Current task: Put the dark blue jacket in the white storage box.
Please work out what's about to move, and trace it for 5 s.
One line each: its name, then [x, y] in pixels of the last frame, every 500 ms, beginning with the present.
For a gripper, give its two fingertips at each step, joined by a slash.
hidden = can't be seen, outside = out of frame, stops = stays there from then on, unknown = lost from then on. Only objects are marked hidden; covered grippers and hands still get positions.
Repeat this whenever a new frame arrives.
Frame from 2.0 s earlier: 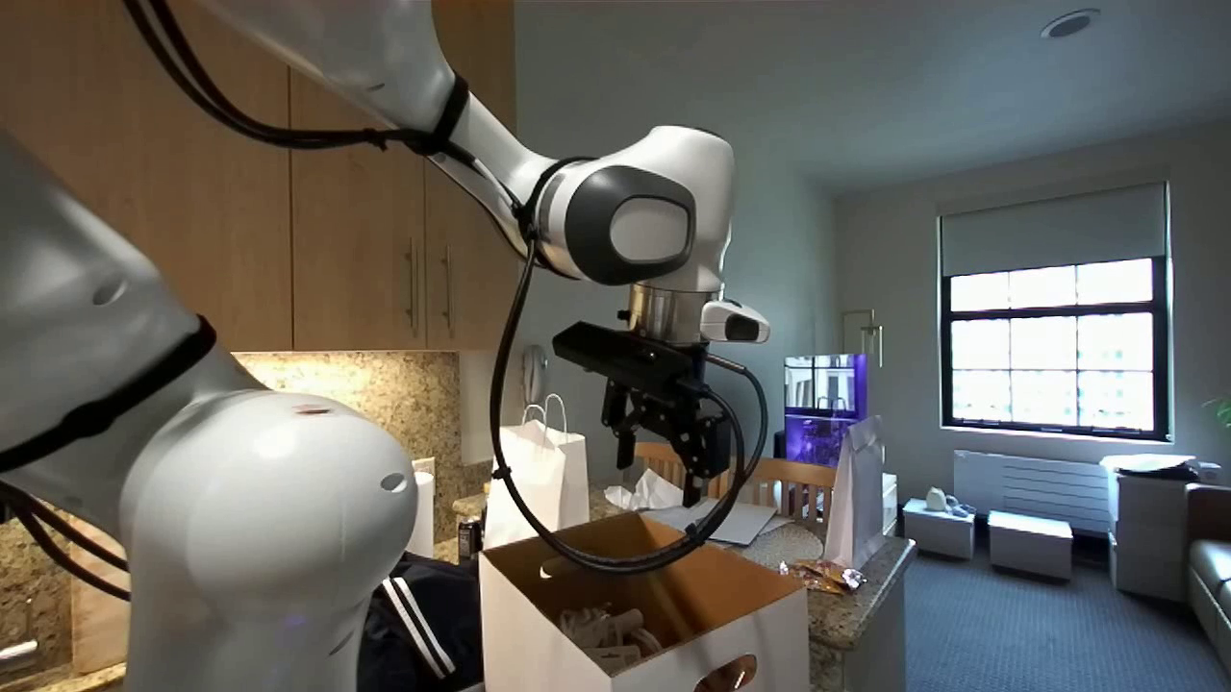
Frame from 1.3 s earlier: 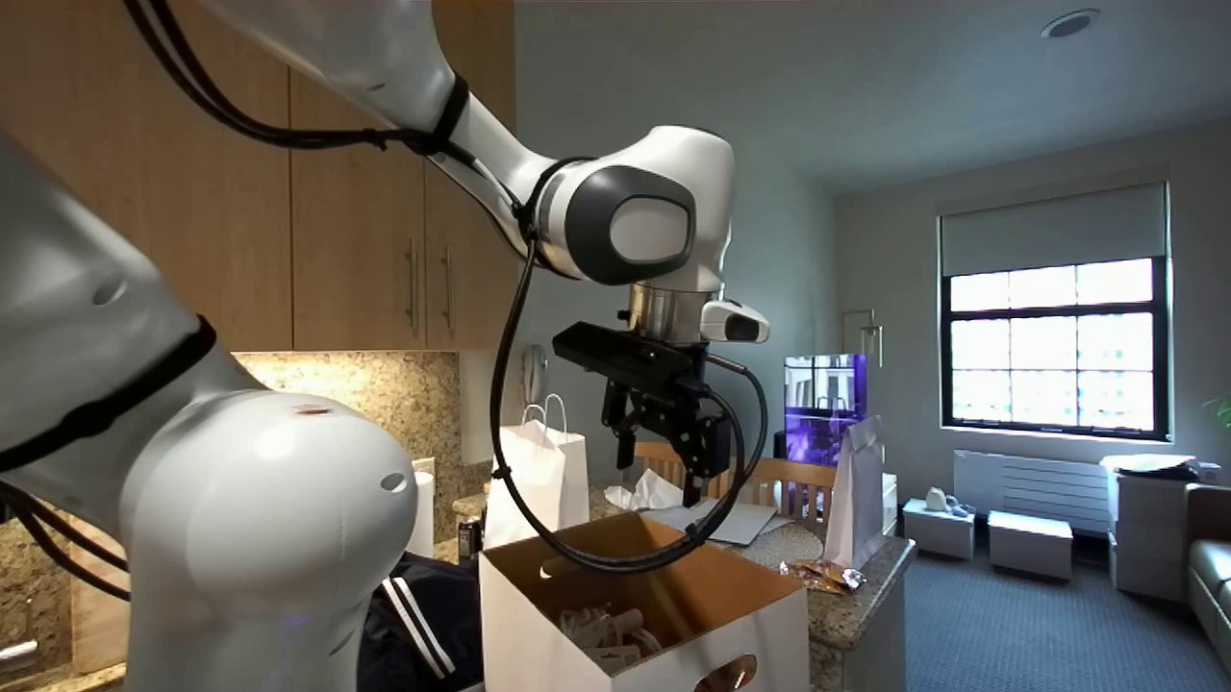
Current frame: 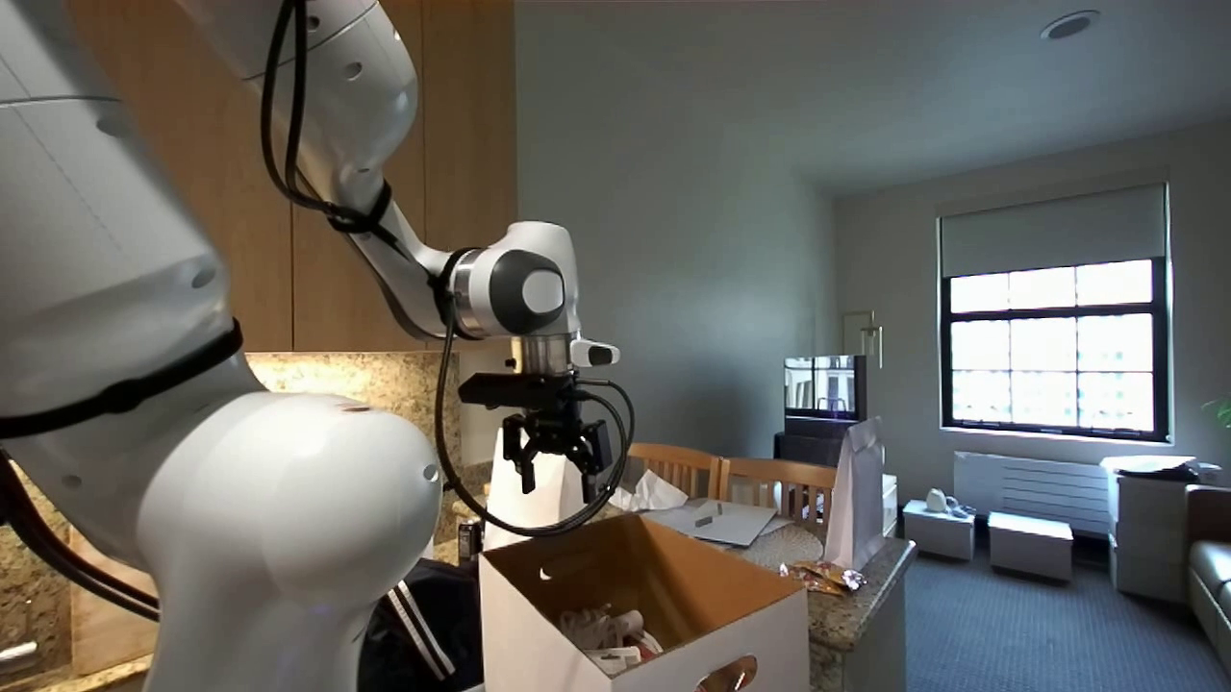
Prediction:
gripper: [587, 500]/[532, 492] [548, 474]/[491, 480] [528, 513]/[466, 524] [490, 475]/[432, 490] [413, 476]/[357, 487] [398, 478]/[343, 487] [375, 529]/[317, 538] [367, 555]/[311, 566] [384, 577]/[334, 595] [395, 615]/[346, 636] [395, 634]/[361, 649]

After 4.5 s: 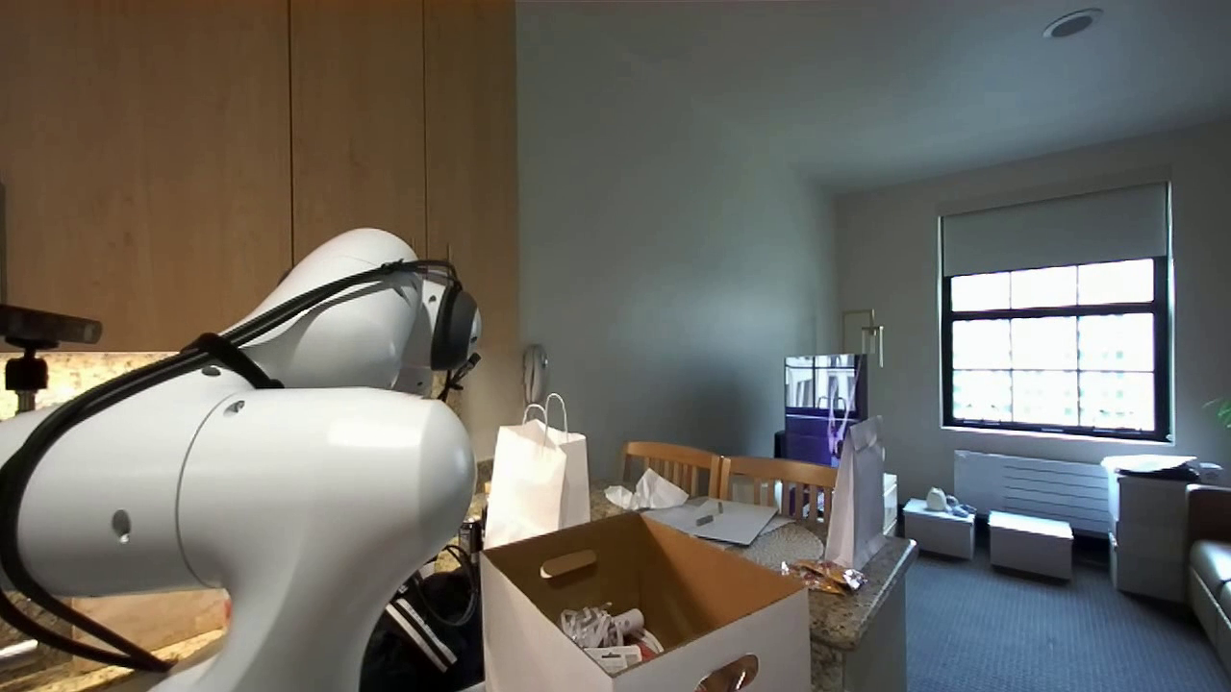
dark blue jacket with white stripes: [410, 632] [410, 634] [410, 634] [408, 626] [413, 570] [420, 491] [427, 411] [486, 361] [588, 324] [675, 373] [622, 454]
gripper: [396, 617]/[347, 638] [395, 634]/[362, 649] [387, 638]/[374, 642] [380, 619]/[369, 620] [370, 547]/[359, 548] [389, 454]/[378, 455] [421, 358]/[412, 360] [482, 284]/[474, 287] [581, 220]/[574, 222] [678, 269]/[669, 271] [621, 349]/[610, 350]

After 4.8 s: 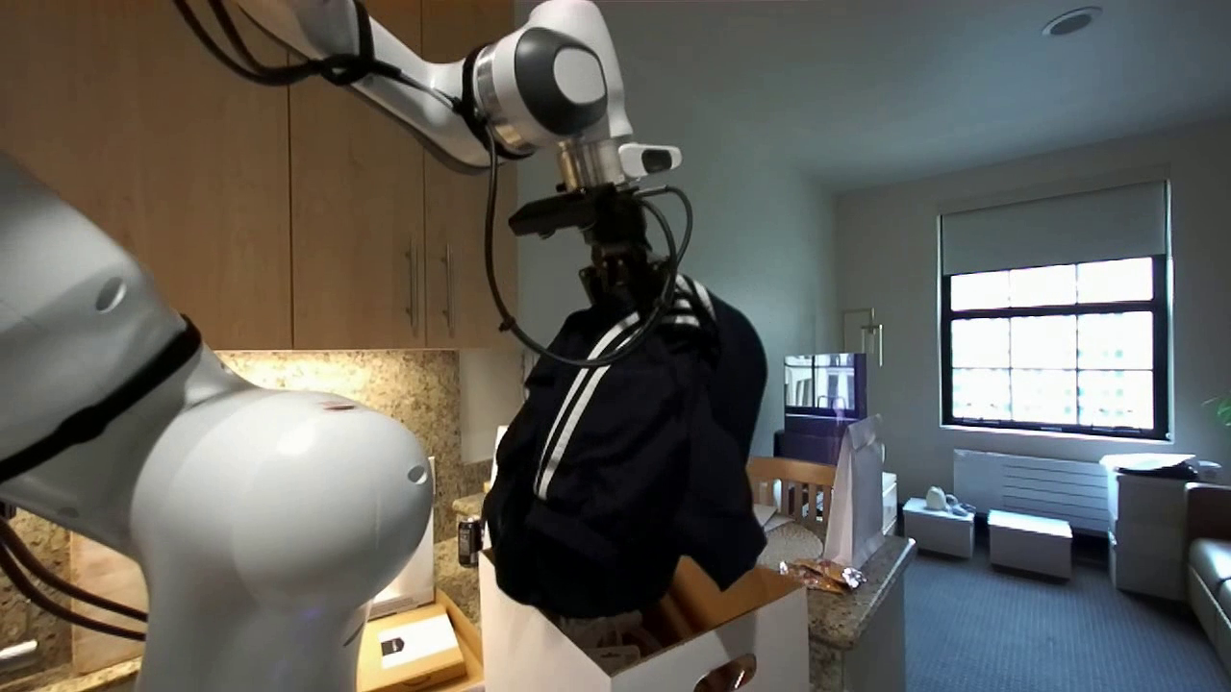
dark blue jacket with white stripes: [635, 454] [606, 457] [614, 500] [621, 511] [629, 523] [635, 537] [636, 559] [638, 581] [637, 599] [634, 612] [631, 616]
gripper: [648, 340]/[637, 340] [614, 336]/[604, 338] [622, 384]/[611, 385] [624, 417]/[613, 417] [639, 415]/[629, 415] [669, 423]/[660, 422] [655, 484]/[646, 483] [616, 538]/[607, 536] [652, 573]/[642, 569] [605, 604]/[596, 601] [599, 626]/[592, 622]

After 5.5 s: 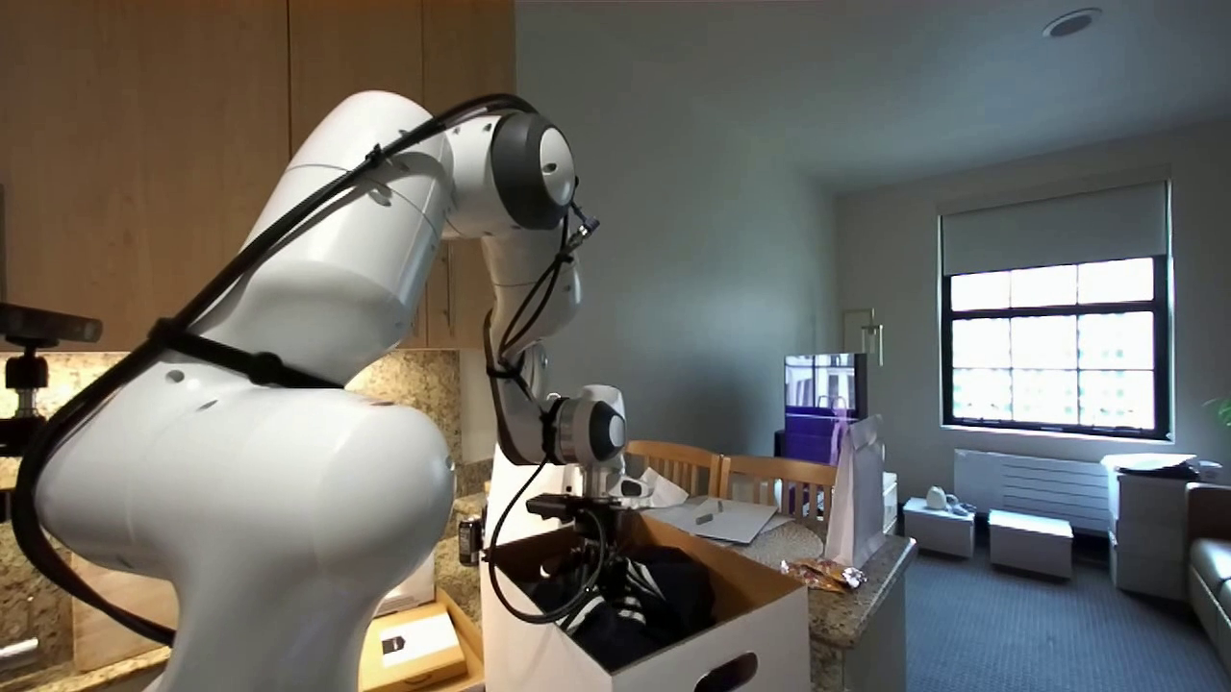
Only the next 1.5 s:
gripper: [600, 625]/[592, 622] [611, 637]/[595, 626] [623, 644]/[604, 624] [628, 579]/[602, 561]

